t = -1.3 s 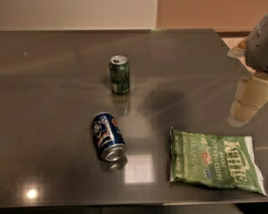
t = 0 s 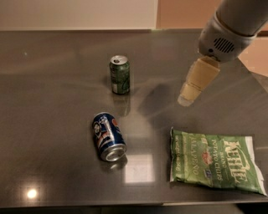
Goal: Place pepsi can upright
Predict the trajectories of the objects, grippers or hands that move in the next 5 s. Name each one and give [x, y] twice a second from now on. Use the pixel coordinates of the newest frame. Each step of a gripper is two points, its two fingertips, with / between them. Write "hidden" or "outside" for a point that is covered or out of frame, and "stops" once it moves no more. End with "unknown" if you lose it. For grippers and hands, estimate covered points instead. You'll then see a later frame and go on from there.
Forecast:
robot gripper: [183, 104]/[208, 53] [162, 102]/[195, 59] [142, 99]/[182, 64] [122, 100]/[169, 70] [103, 105]/[155, 80] [89, 114]/[146, 88] [76, 123]/[137, 95] [68, 133]/[131, 102] [70, 140]/[134, 107] [87, 141]/[124, 120] [93, 141]/[120, 125]

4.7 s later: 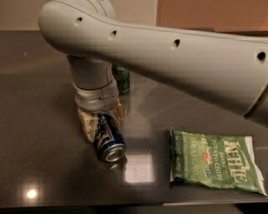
blue pepsi can: [109, 137] [109, 133] [108, 124] [106, 113] [108, 103] [115, 97] [121, 99] [125, 102] [130, 104] [136, 100] [138, 99]
robot gripper: [92, 141]/[121, 124] [92, 137]/[119, 121] [90, 127]/[115, 111] [87, 116]/[107, 100] [90, 105]/[105, 90] [99, 98]/[110, 84] [108, 101]/[116, 84] [113, 106]/[121, 85] [119, 109]/[128, 87] [126, 104]/[134, 83] [129, 105]/[135, 82]

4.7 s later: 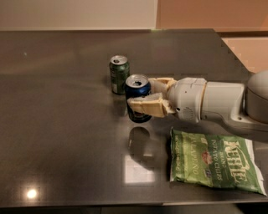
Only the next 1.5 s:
robot gripper: [129, 103]/[136, 82] [129, 106]/[135, 82] [130, 109]/[136, 84] [131, 111]/[138, 86]

